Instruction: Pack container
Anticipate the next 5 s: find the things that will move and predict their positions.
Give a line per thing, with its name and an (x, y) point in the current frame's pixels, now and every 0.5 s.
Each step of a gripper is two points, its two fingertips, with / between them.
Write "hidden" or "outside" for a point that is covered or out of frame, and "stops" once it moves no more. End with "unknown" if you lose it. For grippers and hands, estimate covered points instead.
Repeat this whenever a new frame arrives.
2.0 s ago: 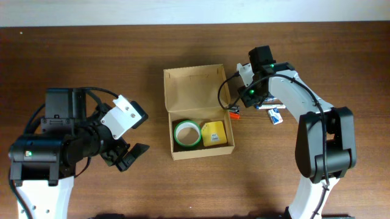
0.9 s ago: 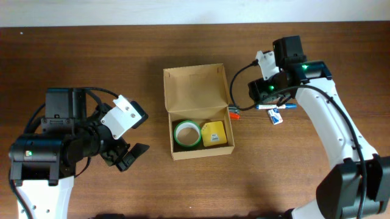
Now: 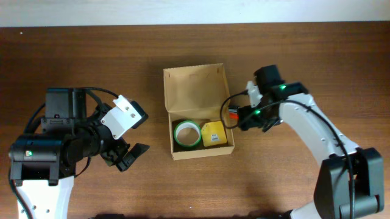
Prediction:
open cardboard box: (199, 111) (182, 113) (176, 113) stops
green tape roll: (187, 134) (171, 134) (165, 135) stops
yellow sticky note pad: (214, 134) (199, 136) (192, 136) stops
robot's right gripper: (239, 125)/(259, 122) (215, 130)/(235, 125) (211, 130)/(230, 121) (228, 119)/(246, 99) (230, 117)/(241, 93) (227, 119)/(236, 95) (226, 120)/(233, 96) (226, 119)/(231, 100) (228, 110)/(229, 108) (228, 108)/(229, 106) (230, 105)/(231, 104)

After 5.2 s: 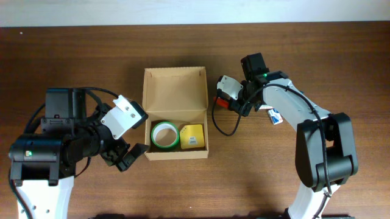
orange stapler: (229, 105) (229, 106) (226, 106) (223, 105) (223, 105) (223, 105) (225, 106) (227, 108) (228, 102) (215, 96) (194, 105)
robot's right gripper: (231, 106)/(231, 104) (231, 107)/(231, 106) (230, 110)/(231, 108) (225, 108)/(226, 105) (224, 110)/(227, 104) (224, 111)/(228, 104) (225, 108)/(226, 106) (230, 114)/(231, 113) (231, 104)/(232, 103) (231, 88)/(232, 86) (196, 112)/(196, 109)

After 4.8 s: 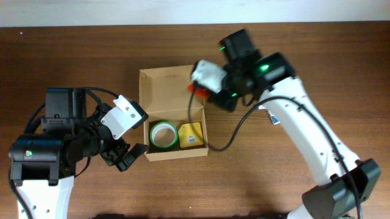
orange stapler: (204, 93) (180, 123) (177, 138) (178, 141) (179, 144) (180, 147) stops
robot's right gripper: (209, 98)/(210, 96) (188, 125)/(188, 123) (184, 139)/(184, 137) (187, 144)/(186, 142) (187, 146)/(187, 141) (187, 150)/(186, 137) (188, 151)/(187, 137) (183, 122)/(187, 107) (206, 109)/(219, 101) (202, 120)/(215, 113) (200, 122)/(211, 117)

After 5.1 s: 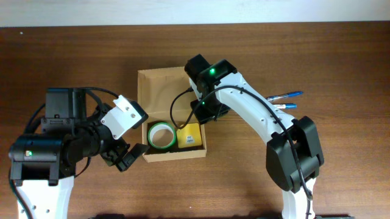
open cardboard box: (172, 114) (182, 111) (195, 108) stops
green tape roll: (161, 136) (171, 133) (183, 129) stops
yellow sticky note pad: (189, 136) (198, 133) (209, 130) stops
orange stapler: (180, 149) (190, 146) (201, 143) stops
robot's right gripper: (201, 122)/(212, 118) (211, 119)/(223, 115) (223, 116)/(234, 114) (225, 117)/(234, 115) (216, 98)/(232, 95) (234, 81)/(268, 78) (271, 70)/(304, 78) (266, 92)/(290, 108) (265, 107)/(285, 126) (267, 110)/(285, 129) (275, 110)/(291, 131)

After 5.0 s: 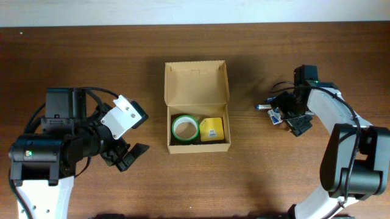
small blue and white staple box: (275, 116) (275, 116) (275, 117) (275, 118) (275, 118) (275, 118) (275, 118) (272, 101) (245, 96) (206, 111) (190, 126)
robot's right gripper: (274, 110)/(290, 130) (273, 107)/(289, 128) (271, 111)/(287, 131) (272, 110)/(286, 127) (270, 108)/(284, 125) (271, 111)/(282, 124) (272, 114)/(281, 124) (274, 97)/(285, 105) (226, 80)/(240, 82) (196, 111)/(210, 109) (183, 125)/(196, 123)

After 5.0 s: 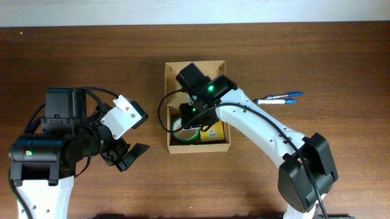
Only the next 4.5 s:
robot's right gripper: (183, 125)/(196, 123) (180, 125)/(194, 123) (178, 126)/(199, 123) (204, 86)/(227, 86) (259, 59)/(286, 72) (263, 60)/(286, 79) (274, 85)/(286, 105) (273, 96)/(281, 112) (272, 99)/(279, 114) (275, 99)/(282, 114)

